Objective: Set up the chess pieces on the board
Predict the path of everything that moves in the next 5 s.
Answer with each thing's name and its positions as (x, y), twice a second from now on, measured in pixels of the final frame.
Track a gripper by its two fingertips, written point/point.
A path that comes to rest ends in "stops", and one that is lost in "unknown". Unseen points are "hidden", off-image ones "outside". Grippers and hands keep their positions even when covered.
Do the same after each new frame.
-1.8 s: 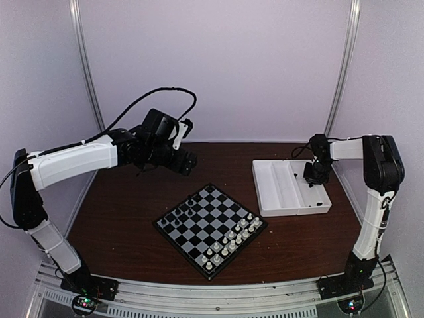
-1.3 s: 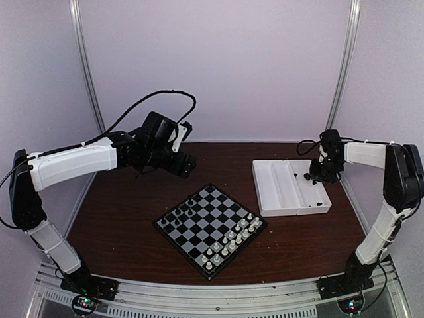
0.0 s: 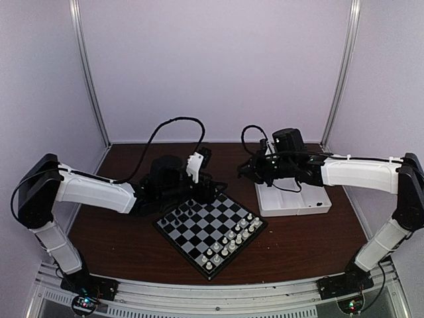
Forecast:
black chess pawn: (239, 176) (239, 163) (239, 164) (240, 164) (240, 166) (240, 169) (240, 169) (239, 168) (233, 166) (201, 175) (165, 189)
left gripper: (227, 185)/(216, 197) (222, 168)/(234, 178) (226, 162)/(237, 170) (229, 164)/(240, 172) (234, 166)/(242, 174) (237, 168)/(244, 175) (238, 168)/(242, 173) (239, 168)/(240, 171) (232, 167)/(232, 170) (200, 175)/(200, 178) (164, 187)/(163, 191)
right gripper: (238, 170)/(239, 174) (238, 156)/(239, 161) (238, 158)/(240, 162) (240, 157)/(241, 162) (240, 160)/(241, 165) (240, 163)/(241, 167) (239, 162)/(241, 168) (238, 161)/(242, 169) (253, 154)/(262, 169) (267, 155)/(278, 168) (273, 162)/(283, 172)

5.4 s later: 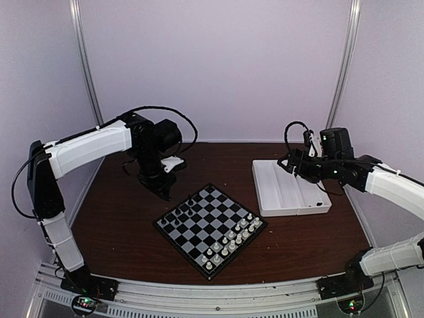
black chess pawn: (168, 199) (168, 207) (169, 210) (169, 212) (170, 215) stops
left gripper: (169, 197)/(166, 199) (170, 205)/(166, 206) (170, 208)/(167, 209) (171, 211)/(167, 211) (172, 213)/(167, 213) (173, 208)/(168, 209) (174, 203)/(169, 204) (170, 191)/(162, 198) (166, 179)/(157, 191) (169, 170)/(160, 183) (168, 167)/(160, 181)
right gripper: (278, 162)/(288, 172) (278, 164)/(288, 174) (279, 165)/(289, 175) (279, 167)/(290, 176) (280, 168)/(291, 178) (282, 169)/(292, 178) (284, 170)/(294, 179) (295, 172)/(303, 178) (301, 173)/(309, 176) (296, 170)/(306, 172) (294, 172)/(306, 174)

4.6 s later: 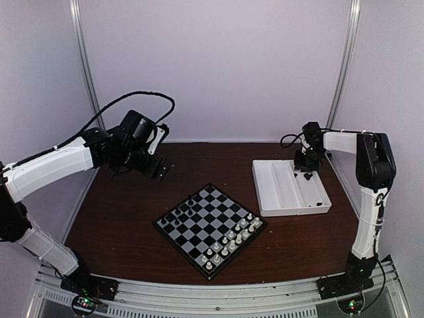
black chess pawn: (295, 175) (295, 175) (304, 183) (316, 203) (307, 205) stops
black chess pawn: (307, 176) (307, 176) (307, 176) (305, 181) (303, 187) stops
right gripper: (295, 169)/(306, 172) (294, 173)/(306, 175) (295, 174)/(306, 177) (299, 170)/(308, 172) (302, 175)/(311, 177) (301, 184)/(311, 186) (299, 186)/(308, 189) (299, 186)/(306, 188) (301, 184)/(307, 185) (302, 180)/(309, 182) (301, 185)/(309, 187)

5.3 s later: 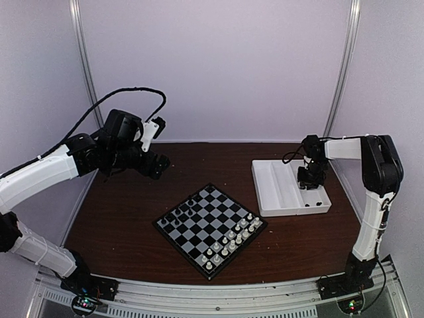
black chess pawn: (303, 187) (303, 187) (303, 180) (291, 171) (271, 166) (256, 169) (252, 170) stops
left gripper: (170, 163)/(158, 179) (170, 163)/(158, 179) (170, 164)/(158, 180) (189, 159)/(182, 167) (220, 145)/(218, 148) (238, 145)/(235, 152) (248, 156)/(243, 165) (254, 160)/(249, 169) (256, 162)/(251, 169) (254, 165)/(252, 169) (254, 165)/(252, 169)
right gripper: (300, 187)/(308, 189) (301, 187)/(306, 189) (301, 180)/(305, 182) (290, 169)/(293, 173) (270, 165)/(272, 168) (256, 167)/(257, 171) (253, 168)/(253, 172) (252, 167)/(253, 171) stops

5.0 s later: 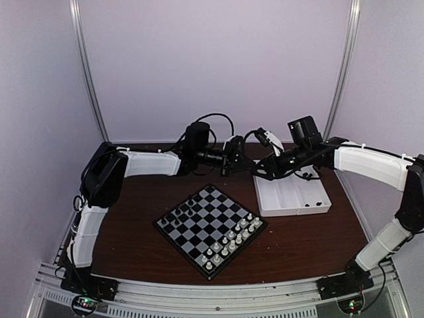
black chess pawn: (252, 167) (241, 179) (213, 193) (195, 204) (194, 211) (192, 212) (190, 215) (185, 217) stops
left gripper: (254, 164)/(252, 168) (242, 175)/(240, 179) (216, 190)/(212, 193) (198, 201)/(194, 203) (196, 209)/(192, 211) (195, 211)/(191, 212) (194, 215)/(190, 215) (188, 216)/(185, 215) (188, 217)/(182, 215) (199, 192)/(190, 200) (207, 177)/(195, 192)
right gripper: (254, 165)/(251, 173) (260, 170)/(273, 181) (273, 169)/(283, 183) (280, 173)/(288, 188) (280, 174)/(288, 189) (280, 174)/(288, 189) (280, 174)/(288, 189) (280, 174)/(288, 189) (280, 174)/(288, 189) (290, 169)/(295, 181) (297, 167)/(302, 176)

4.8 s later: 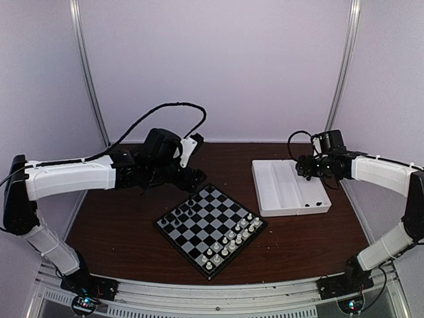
black chess pawn: (308, 178) (308, 178) (308, 178) (308, 178) (308, 178) (305, 177) (282, 173) (250, 173) (243, 174) (241, 170) (241, 170)
left gripper: (206, 176)/(195, 191) (208, 179)/(196, 194) (210, 181)/(197, 196) (211, 183)/(198, 197) (211, 182)/(198, 196) (211, 176)/(201, 188) (216, 161)/(213, 166) (233, 159)/(230, 164) (238, 155)/(232, 165) (242, 161)/(238, 169) (242, 164)/(241, 168)
right gripper: (296, 166)/(300, 176) (298, 169)/(305, 177) (300, 172)/(310, 178) (302, 175)/(314, 179) (304, 177)/(312, 180) (303, 176)/(307, 179) (281, 171)/(283, 175) (249, 171)/(251, 175) (243, 172)/(244, 176) stops

